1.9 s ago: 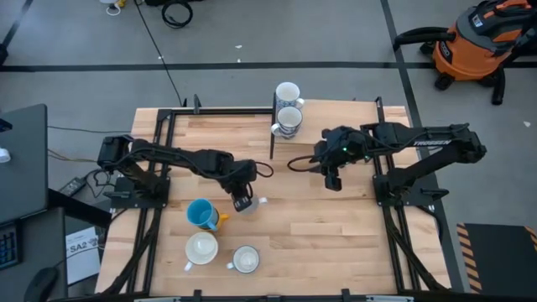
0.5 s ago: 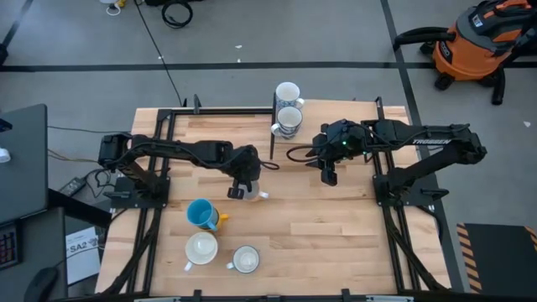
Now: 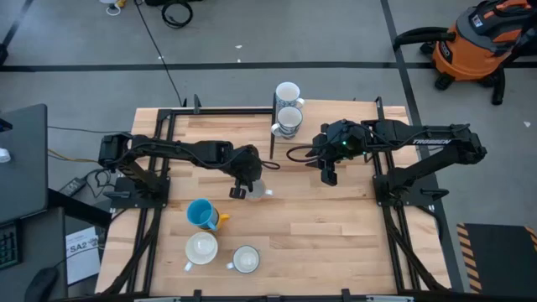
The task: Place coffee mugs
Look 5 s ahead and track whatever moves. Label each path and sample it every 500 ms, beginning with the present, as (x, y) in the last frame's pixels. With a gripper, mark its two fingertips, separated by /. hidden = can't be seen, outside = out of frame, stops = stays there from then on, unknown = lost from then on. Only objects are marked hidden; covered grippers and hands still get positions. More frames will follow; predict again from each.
yellow patterned mug: (255, 190) (254, 190) (254, 190) (254, 190) (254, 190) (254, 190) (254, 190) (254, 190) (256, 190) (264, 189) (287, 180)
robot's left gripper: (256, 178)/(255, 181) (258, 175)/(257, 182) (257, 167)/(256, 175) (220, 163)/(220, 170) (207, 172)/(208, 179) (210, 171)/(210, 178) stops
robot's right gripper: (306, 165)/(306, 157) (306, 165)/(306, 157) (297, 161)/(298, 153) (271, 161)/(272, 153) (255, 175)/(256, 167) (253, 184)/(254, 176) (253, 179)/(255, 171) (255, 184)/(257, 177) (256, 186)/(257, 181) (265, 183)/(266, 181) (291, 175)/(292, 173)

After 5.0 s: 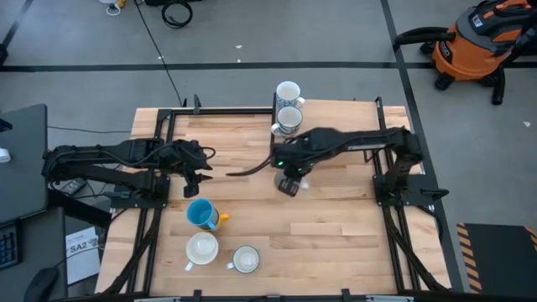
yellow patterned mug: (287, 180) (318, 154) (320, 128) (321, 102) (315, 96) stops
robot's right gripper: (291, 175)/(292, 173) (324, 144)/(325, 143) (340, 110)/(342, 109) (330, 93)/(332, 93) (322, 91)/(324, 91) (320, 91)/(322, 91) (319, 92)/(322, 91) (319, 92)/(322, 90) (315, 89)/(321, 87) stops

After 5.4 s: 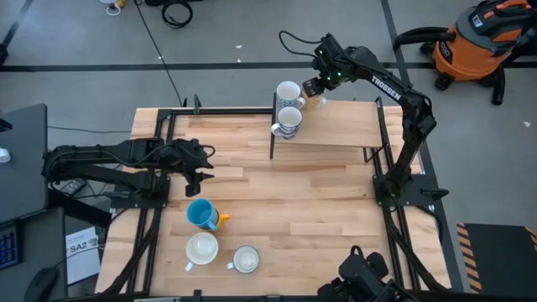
robot's left gripper: (214, 169)/(214, 176) (215, 168)/(215, 175) (219, 166)/(220, 173) (233, 170)/(233, 177) (250, 192)/(249, 200) (254, 216)/(253, 224) (251, 236)/(249, 244) (253, 240)/(252, 248) (251, 240)/(250, 248) stops
robot's right gripper: (313, 91)/(320, 88) (321, 82)/(328, 79) (327, 83)/(334, 79) (319, 107)/(326, 100) (320, 136)/(326, 128) (313, 158)/(318, 150) (303, 182)/(307, 173) stops

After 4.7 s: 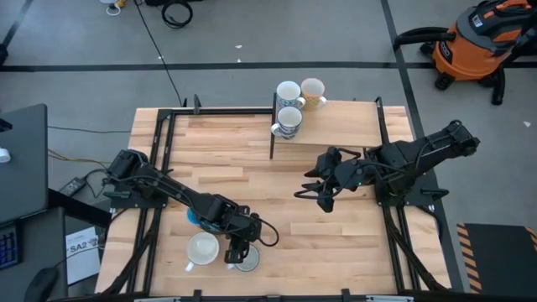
white mug with dark rim: (245, 258) (245, 258) (244, 255) (248, 247) (260, 206) (261, 188) (263, 182) stops
robot's left gripper: (248, 240)/(247, 248) (248, 239)/(247, 247) (248, 242)/(248, 243) (252, 234)/(252, 234) (263, 193)/(263, 193) (264, 171)/(264, 171) (266, 169)/(266, 172) (267, 168)/(267, 173) (271, 165)/(271, 173) (264, 158)/(264, 167) (229, 154)/(228, 163)

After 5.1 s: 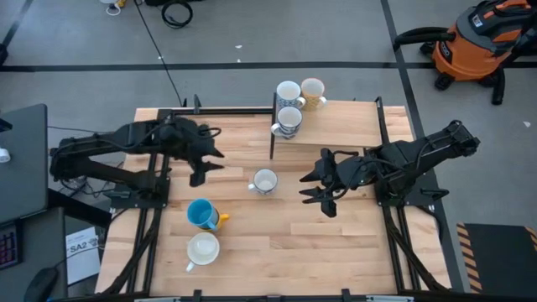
white mug with dark rim: (264, 182) (264, 182) (264, 182) (264, 182) (264, 182) (265, 182) (268, 181) (271, 180) (277, 182) (295, 173) (315, 151)
robot's right gripper: (299, 192)/(300, 181) (278, 179)/(279, 168) (266, 186)/(266, 176) (265, 193)/(265, 183) (266, 193)/(266, 184) (268, 195)/(268, 186) (269, 194)/(269, 185) (269, 192)/(269, 187) (274, 194)/(274, 192) (299, 188)/(298, 186) (317, 163)/(316, 161)

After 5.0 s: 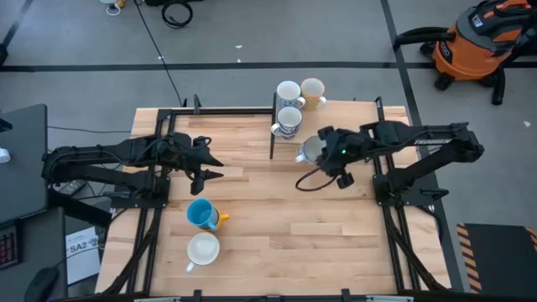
white mug with dark rim: (315, 151) (316, 138) (318, 124) (317, 122) (318, 122) (317, 122) (314, 121) stops
robot's right gripper: (317, 163)/(316, 161) (322, 145)/(321, 143) (321, 136)/(320, 134) (320, 134)/(319, 132) (321, 134)/(320, 132) (321, 133)/(320, 131) (319, 131)/(318, 127) (319, 131)/(317, 127) (319, 132)/(317, 126) (320, 133)/(316, 123) (320, 124)/(317, 113)

